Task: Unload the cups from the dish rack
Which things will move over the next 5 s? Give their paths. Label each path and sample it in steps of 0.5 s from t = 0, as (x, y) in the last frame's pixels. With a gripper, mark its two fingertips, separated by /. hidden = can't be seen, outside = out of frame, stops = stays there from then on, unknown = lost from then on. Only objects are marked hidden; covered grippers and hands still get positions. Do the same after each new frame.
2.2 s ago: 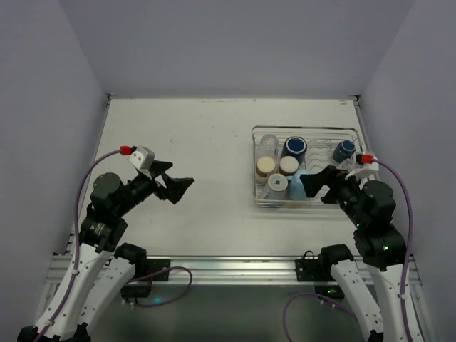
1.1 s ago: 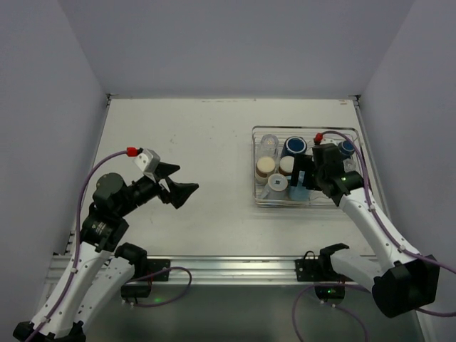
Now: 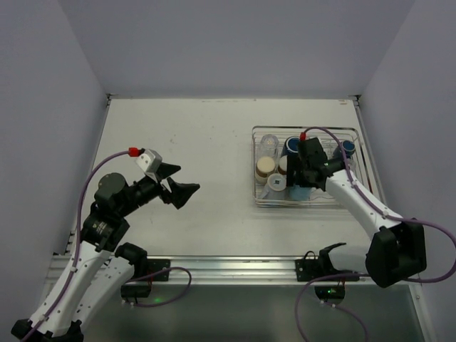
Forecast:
light blue mug: (300, 185) (294, 174) (281, 163) (261, 168) (257, 169) (256, 171) (254, 172) (250, 174) (236, 171) (195, 147) (146, 141)
robot's left gripper: (181, 167)/(199, 184) (196, 170)/(208, 183) (233, 185)/(237, 195) (253, 180)/(256, 189) (240, 173)/(247, 188) (235, 175)/(245, 188) (246, 182)/(249, 190) (249, 184)/(250, 186) (237, 184)/(238, 186) (191, 137)/(193, 137) (150, 145)/(152, 145)
robot's right gripper: (292, 181)/(314, 182) (300, 167)/(323, 170) (278, 163)/(294, 164) (259, 166)/(267, 168) (257, 168)/(265, 169) (260, 171)/(267, 170) (255, 172)/(260, 171) (254, 174)/(255, 174) (254, 173)/(256, 173) (259, 175)/(269, 173) (259, 189)/(273, 185)

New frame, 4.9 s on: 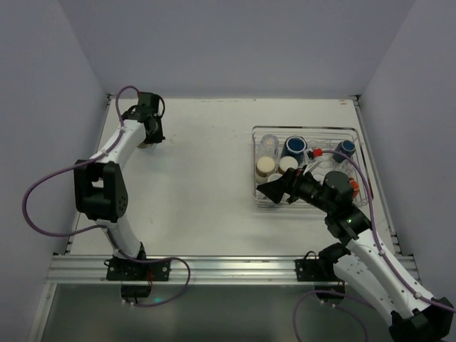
light blue mug: (148, 140) (141, 145) (138, 148) stops
pale grey footed mug: (274, 187) (274, 187) (274, 187) (274, 187) (274, 187) (274, 187) (273, 184) (269, 180) (262, 182) (256, 181) (251, 184)
robot's left gripper: (155, 142)/(157, 142) (146, 151)/(148, 150) (136, 149)/(148, 146) (132, 121)/(154, 116) (175, 164)/(194, 168) (178, 171)/(196, 178) (185, 173)/(201, 182) (217, 182)/(224, 191) (239, 180)/(244, 184) (251, 181)/(252, 183) (251, 184)/(251, 185)
robot's right gripper: (258, 186)/(272, 182) (258, 191)/(273, 186) (260, 188)/(276, 184) (269, 180)/(290, 179) (267, 187)/(292, 186) (264, 184)/(286, 181) (269, 181)/(287, 180) (270, 167)/(288, 167) (262, 175)/(274, 169) (257, 178)/(266, 172) (252, 180)/(262, 173)

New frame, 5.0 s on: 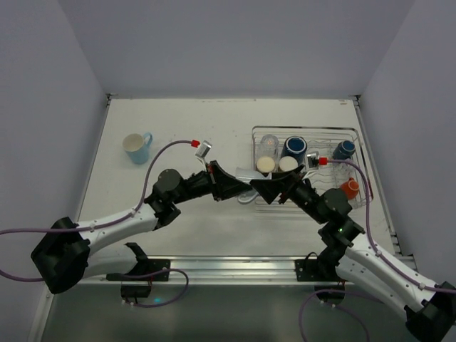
pale grey footed mug: (251, 184) (216, 152) (181, 147) (165, 153) stops
large dark blue mug: (294, 150) (294, 150) (294, 150) (294, 150) (294, 150) (294, 150) (294, 150) (294, 150) (295, 147) (297, 143) (298, 141)
robot's left gripper: (251, 184)/(251, 185) (223, 142)/(224, 143) (180, 148)/(181, 148) (173, 156)/(175, 156) (164, 152)/(177, 154) (163, 129)/(185, 131) (175, 167)/(195, 174) (175, 174)/(194, 183) (176, 175)/(195, 184) (181, 175)/(198, 185) (200, 171)/(211, 180)
robot's right gripper: (252, 180)/(262, 173) (261, 175)/(276, 172) (263, 179)/(281, 178) (262, 181)/(280, 179) (260, 183)/(280, 181) (270, 173)/(284, 174) (284, 154)/(309, 159) (285, 147)/(310, 149) (283, 148)/(307, 148) (285, 148)/(308, 148) (294, 134)/(318, 138)

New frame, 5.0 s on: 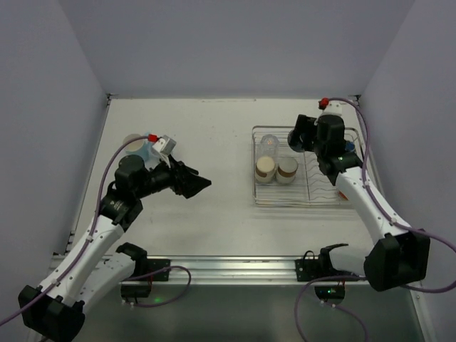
large dark blue mug: (299, 140) (278, 152) (255, 164) (248, 166) (228, 164) (209, 151) (195, 147) (192, 148) stops
robot's left gripper: (198, 172)/(210, 181) (229, 173)/(235, 180) (245, 164)/(250, 172) (249, 169)/(249, 170) (231, 173)/(231, 173) (219, 144)/(221, 144) (201, 150)/(203, 150) (199, 150)/(202, 151) (195, 140)/(210, 143) (200, 147)/(215, 157) (202, 179)/(213, 187)
robot's right gripper: (294, 134)/(318, 137) (280, 147)/(296, 150) (256, 163)/(264, 163) (250, 164)/(253, 163) (250, 162)/(255, 163) (256, 162)/(269, 162) (267, 172)/(284, 170) (269, 173)/(288, 173) (279, 169)/(301, 171) (280, 170)/(301, 171) (280, 164)/(298, 164)

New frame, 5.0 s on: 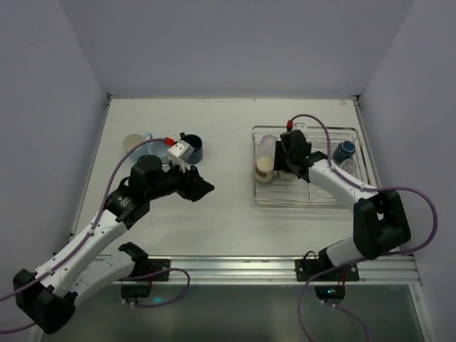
white cup with brown band: (287, 168) (288, 158) (256, 176) (252, 175) (189, 179) (159, 182) (156, 185) stops
robot's left gripper: (203, 179)/(213, 186) (234, 187)/(239, 194) (248, 182)/(252, 189) (250, 183)/(250, 183) (197, 183)/(198, 183) (165, 183)/(165, 183) (155, 186)/(164, 186) (144, 171)/(168, 170) (156, 158)/(181, 162) (162, 159)/(186, 166) (168, 161)/(189, 168)
robot's right gripper: (281, 164)/(299, 164) (284, 158)/(301, 159) (259, 179)/(265, 175) (255, 182)/(258, 178) (257, 182)/(267, 179) (258, 186)/(271, 183) (260, 188)/(275, 185) (265, 182)/(283, 184) (263, 167)/(285, 168) (257, 168)/(279, 166) (261, 166)/(280, 164)

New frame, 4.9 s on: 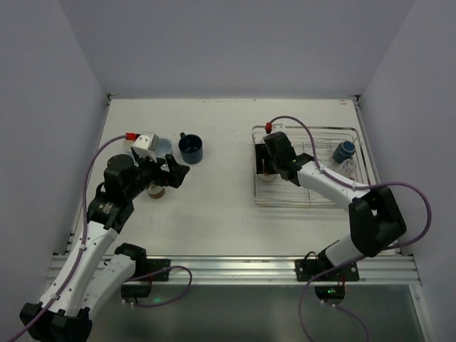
cream cup with brown band: (267, 168) (254, 167) (231, 177) (217, 165) (154, 171) (151, 179) (151, 181) (152, 183) stops
robot's left gripper: (166, 160)/(188, 167) (205, 176)/(215, 184) (229, 181)/(233, 190) (223, 173)/(224, 174) (163, 168)/(164, 168) (155, 172)/(157, 172) (156, 176)/(158, 176) (156, 179)/(158, 179) (150, 178)/(163, 179) (168, 150)/(189, 154) (179, 169)/(198, 179)
robot's right gripper: (260, 166)/(278, 164) (255, 165)/(269, 162) (235, 180)/(240, 176) (233, 183)/(238, 178) (245, 180)/(260, 175) (247, 183)/(265, 179) (246, 184)/(264, 179) (246, 184)/(264, 180) (247, 182)/(266, 178) (262, 151)/(285, 152) (260, 145)/(284, 145)

